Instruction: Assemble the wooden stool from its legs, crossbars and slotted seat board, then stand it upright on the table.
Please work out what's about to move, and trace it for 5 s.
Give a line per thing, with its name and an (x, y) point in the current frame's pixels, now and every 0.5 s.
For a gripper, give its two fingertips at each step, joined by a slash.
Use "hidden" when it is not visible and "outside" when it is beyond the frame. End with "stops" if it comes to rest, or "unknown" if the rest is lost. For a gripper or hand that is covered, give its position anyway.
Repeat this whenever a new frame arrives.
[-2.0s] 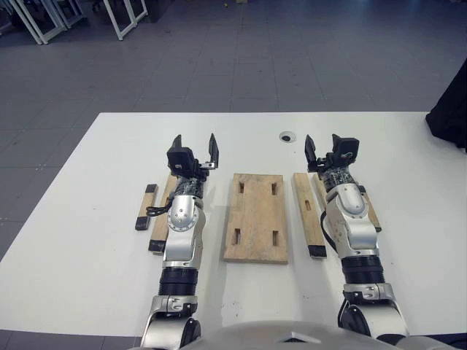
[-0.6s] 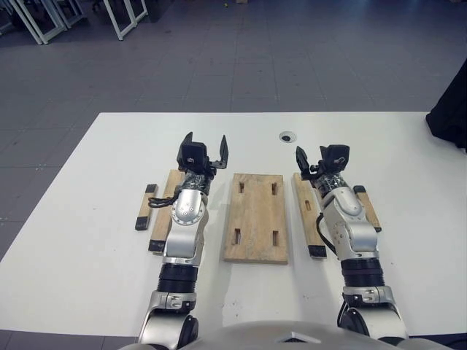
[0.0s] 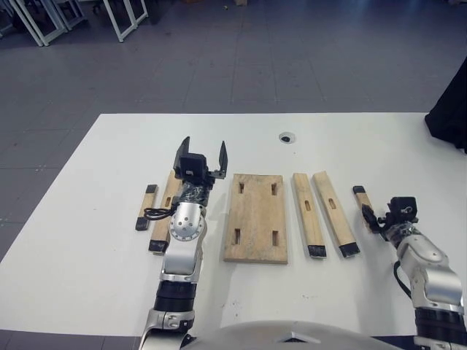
short wooden crossbar: (367, 209) (366, 210) (360, 162) (270, 144) (253, 167) (253, 171) (249, 179) (258, 190) (201, 155) (157, 172) (161, 180)
left gripper: (189, 136)/(223, 141) (191, 139)/(225, 144) (189, 139)/(207, 128) (231, 129)/(244, 133) (244, 137)/(252, 139) (249, 141)/(250, 143) (243, 150)/(244, 152) (252, 166)/(253, 166) (191, 138)/(193, 139) (145, 151)/(155, 156) (150, 160)/(160, 166)
right gripper: (363, 205)/(389, 203) (363, 217)/(378, 216) (355, 171)/(369, 172) (271, 167)/(283, 167) (258, 187)/(271, 183) (257, 190)/(271, 185) (254, 195)/(269, 190) (265, 207)/(279, 199) (288, 173)/(295, 171) (314, 141)/(328, 139) (318, 149)/(340, 145)

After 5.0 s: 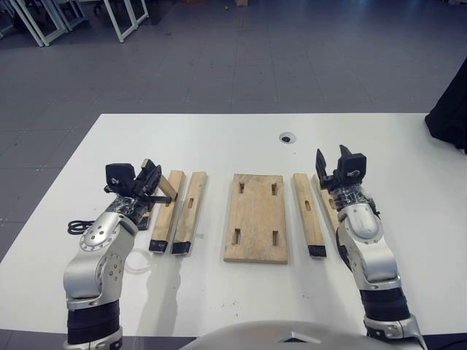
short wooden crossbar: (161, 180) (156, 185) (152, 190) (152, 190) (152, 190) (152, 190) (152, 190) (153, 190) (152, 190) (152, 190) (157, 188)
left gripper: (150, 160)/(160, 166) (146, 166)/(155, 171) (142, 174)/(154, 179) (134, 177)/(156, 178) (119, 124)/(134, 125) (132, 120)/(146, 121) (141, 165)/(158, 166) (150, 209)/(169, 211) (150, 224)/(173, 225) (148, 224)/(175, 227) (153, 222)/(174, 224)
right gripper: (318, 149)/(340, 145) (316, 151)/(338, 148) (313, 153)/(335, 149) (312, 152)/(333, 147) (310, 154)/(331, 149) (307, 153)/(328, 149) (311, 155)/(332, 151) (314, 157)/(336, 152) (311, 158)/(333, 154) stops

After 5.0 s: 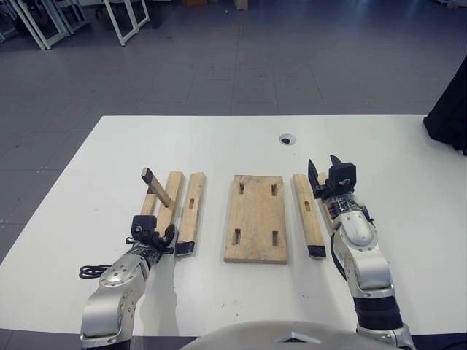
short wooden crossbar: (157, 188) (125, 137) (184, 98) (201, 117) (217, 128) (231, 110) (225, 125) (264, 114) (264, 156) (263, 166) (261, 169)
slotted wooden leg: (166, 211) (155, 159) (257, 114) (265, 138) (274, 152) (286, 135) (276, 141) (305, 125) (301, 159) (300, 166) (299, 168)
slotted wooden seat board: (257, 218) (257, 218) (257, 218) (257, 218) (257, 218) (257, 218) (257, 218) (257, 218) (256, 220) (250, 233) (252, 234)
left gripper: (153, 222)/(174, 224) (143, 178)/(164, 175) (212, 169)/(224, 184) (221, 183)/(233, 199) (230, 194)/(240, 209) (232, 191)/(239, 201) (223, 192)/(231, 199) (227, 191)/(236, 202) (227, 196)/(242, 208) (233, 203)/(250, 215) (237, 213)/(255, 233)
right gripper: (309, 159)/(331, 155) (300, 145)/(317, 145) (266, 114)/(262, 121) (279, 115)/(271, 118) (292, 111)/(282, 110) (302, 89)/(297, 84) (279, 119)/(281, 104) (300, 116)/(308, 100) (294, 158)/(298, 140) (295, 158)/(296, 145) (293, 164)/(293, 149)

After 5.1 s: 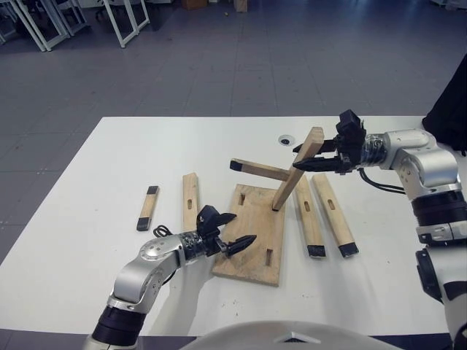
slotted wooden leg: (336, 214) (336, 214) (336, 214) (336, 214) (336, 214) (336, 214) (336, 212) (332, 183) (291, 117) (243, 185) (241, 192)
left gripper: (237, 215)/(256, 236) (238, 215)/(258, 238) (239, 214)/(258, 238) (239, 213)/(258, 236) (239, 212)/(258, 236) (225, 209)/(247, 227) (211, 202)/(236, 215) (205, 179)/(231, 189) (221, 163)/(229, 178) (224, 172)/(233, 186) (223, 171)/(240, 178)
right gripper: (293, 165)/(293, 150) (289, 181)/(296, 164) (344, 58)/(348, 33) (268, 135)/(282, 108) (269, 124)/(282, 101) (300, 179)/(320, 168) (326, 222)/(350, 220) (327, 202)/(347, 198) (302, 167)/(315, 152) (271, 228)/(279, 206) (266, 228)/(274, 209)

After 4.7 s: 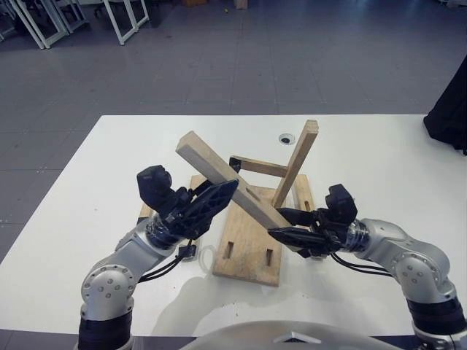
short wooden crossbar: (259, 167) (259, 167) (259, 167) (259, 167) (259, 167) (249, 174) (239, 178) (237, 178) (240, 174) (243, 174) (246, 176)
slotted wooden leg: (295, 166) (295, 166) (295, 166) (295, 166) (295, 166) (281, 163) (268, 161) (265, 160) (269, 158) (273, 159) (277, 160)
slotted wooden leg: (242, 192) (240, 191) (219, 173) (193, 151) (179, 141) (182, 167) (188, 185) (193, 183) (206, 183) (210, 183) (213, 184)
slotted wooden seat board: (252, 234) (252, 234) (252, 234) (252, 234) (253, 234) (263, 242) (268, 245) (266, 244) (266, 242) (269, 242) (271, 243)
left gripper: (221, 172)/(238, 180) (225, 170)/(242, 176) (212, 153)/(227, 159) (195, 133)/(206, 139) (186, 125)/(196, 131) (187, 150)/(197, 158) (191, 169)/(201, 178) (196, 167)/(205, 175) (212, 171)/(223, 182) (216, 172)/(227, 183) (220, 173)/(231, 185)
right gripper: (268, 231)/(276, 210) (265, 226)/(273, 208) (266, 234)/(274, 213) (267, 244)/(275, 221) (267, 257)/(271, 231) (286, 258)/(285, 233) (297, 253)/(294, 227) (295, 249)/(293, 225) (295, 249)/(293, 224) (254, 207)/(252, 181) (224, 180)/(223, 154)

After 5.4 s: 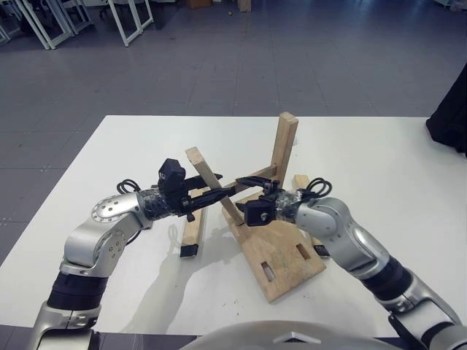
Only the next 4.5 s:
short wooden crossbar: (250, 181) (250, 181) (252, 181) (254, 182) (254, 182) (253, 183) (247, 181) (245, 175) (263, 160) (263, 160)
slotted wooden leg: (280, 162) (281, 162) (282, 162) (284, 163) (284, 163) (283, 164) (280, 166) (281, 165) (297, 155) (297, 155)
slotted wooden leg: (215, 186) (215, 186) (217, 187) (219, 187) (219, 187) (219, 186) (212, 180) (210, 169) (231, 149) (231, 149)
slotted wooden seat board: (273, 246) (273, 246) (274, 247) (276, 247) (276, 247) (276, 247) (264, 246) (253, 241) (256, 224) (256, 224)
left gripper: (223, 176)/(235, 190) (223, 176)/(235, 190) (224, 176)/(236, 191) (226, 176)/(238, 191) (227, 176)/(238, 191) (227, 176)/(236, 190) (222, 178)/(233, 190) (215, 179)/(229, 188) (194, 183)/(208, 190) (131, 204)/(150, 206)
right gripper: (236, 204)/(236, 180) (237, 185)/(239, 161) (246, 158)/(254, 135) (265, 118)/(287, 98) (269, 125)/(291, 108) (267, 128)/(289, 111) (271, 133)/(291, 114) (281, 133)/(300, 111) (300, 120)/(323, 103) (281, 149)/(302, 141)

